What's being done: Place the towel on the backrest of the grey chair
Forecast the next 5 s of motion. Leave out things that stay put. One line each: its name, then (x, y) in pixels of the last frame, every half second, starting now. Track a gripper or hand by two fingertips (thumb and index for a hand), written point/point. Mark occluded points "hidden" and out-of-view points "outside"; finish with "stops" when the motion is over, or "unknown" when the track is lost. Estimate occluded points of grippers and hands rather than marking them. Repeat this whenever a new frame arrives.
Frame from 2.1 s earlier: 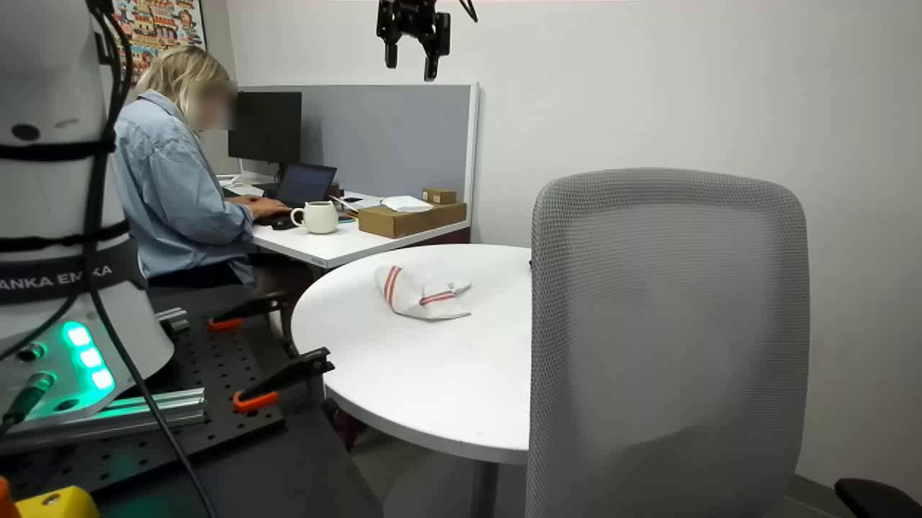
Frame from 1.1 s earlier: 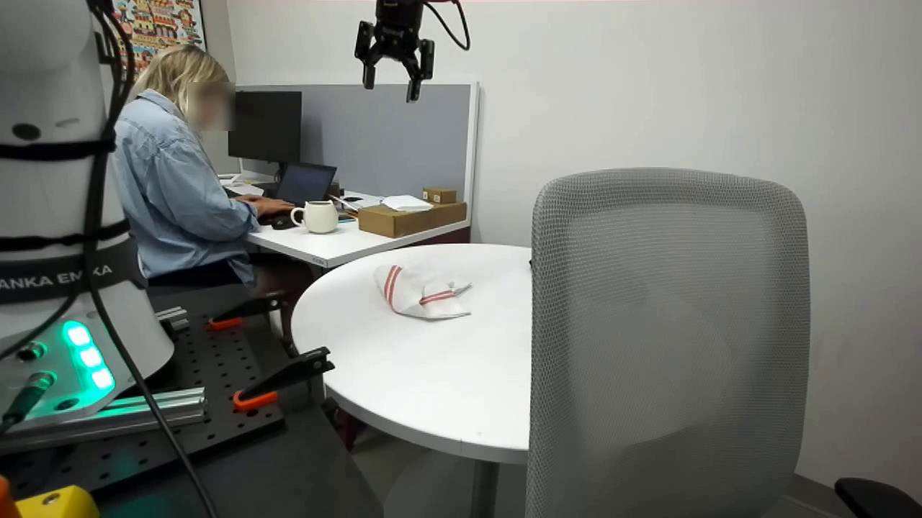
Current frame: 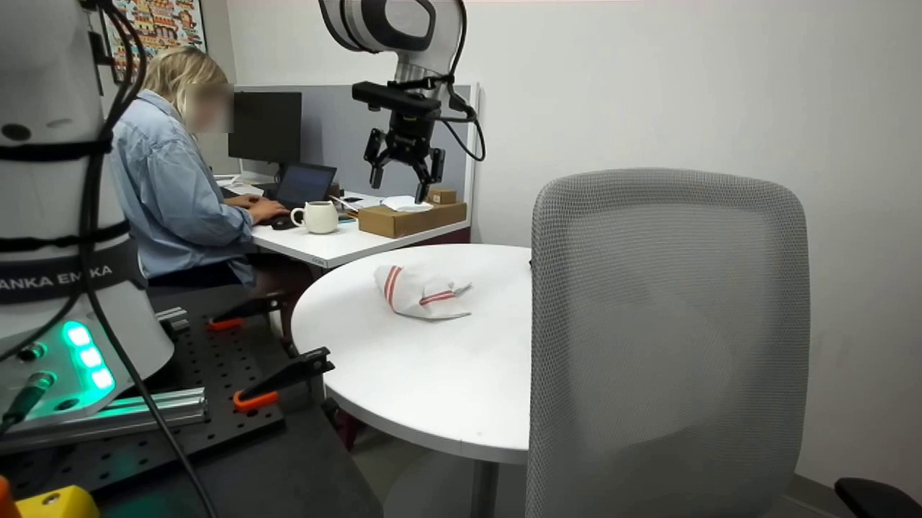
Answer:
white towel with red stripes: (422, 291) (422, 291) (422, 291) (422, 291) (422, 291) (422, 291) (422, 292) (422, 292) (425, 285) (436, 252) (446, 213)
human hand on the left: (251, 201)/(262, 200) (251, 201)/(262, 200) (252, 201)/(264, 200) (239, 184)/(249, 180) (205, 139)/(211, 129) (211, 138)/(217, 125) stops
gripper: (418, 204)/(378, 190) (436, 230)/(397, 215) (449, 253)/(412, 237) (451, 271)/(415, 254) (437, 287)/(402, 268) (420, 304)/(386, 284) (411, 310)/(388, 296) (402, 305)/(399, 303) (416, 280)/(414, 280) (443, 205)/(442, 205) (453, 138)/(452, 137)

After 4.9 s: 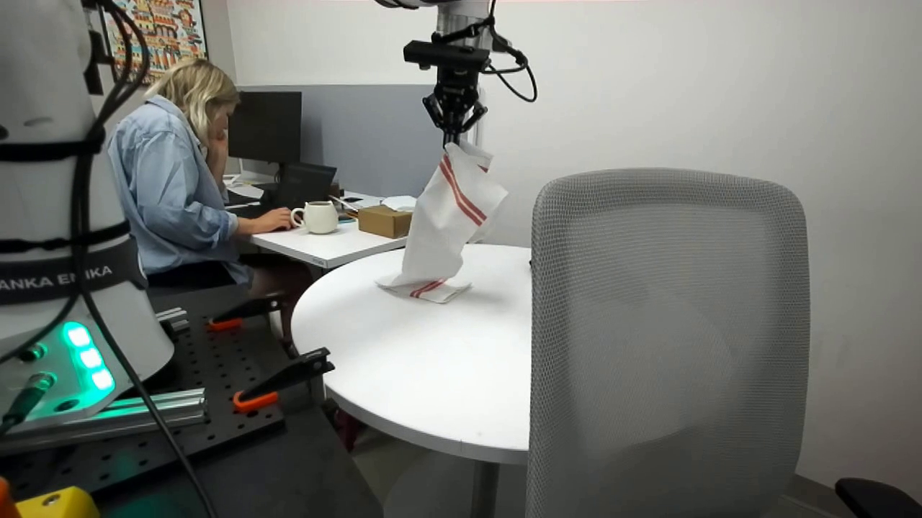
white towel with red stripes: (447, 222) (446, 188) (486, 151) (582, 119) (653, 126) (704, 136) (733, 153) (744, 201) (690, 237) (627, 275) (627, 275)
human hand on the left: (213, 138)/(219, 124) (213, 138)/(219, 124) (213, 138)/(219, 124) (213, 138)/(219, 124) (213, 138)/(219, 124) (213, 139)/(218, 126) (221, 158)/(227, 151) (252, 201)/(264, 200) (252, 201)/(264, 200) (248, 190)/(258, 188) (235, 155)/(242, 152)
gripper: (452, 154)/(451, 154) (462, 96)/(460, 96) (512, 48)/(510, 48) outside outside outside (759, 66)/(754, 67) (819, 157)/(794, 157) (852, 154)/(735, 154) (885, 123)/(724, 131) (734, 59)/(645, 65)

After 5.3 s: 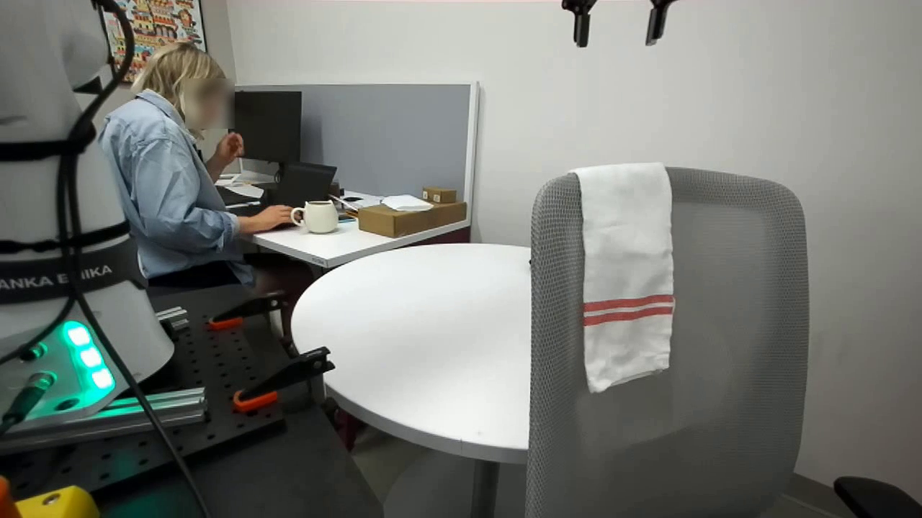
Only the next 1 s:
gripper: (651, 50)/(587, 53) (564, 88)/(517, 84) (522, 127)/(483, 121)

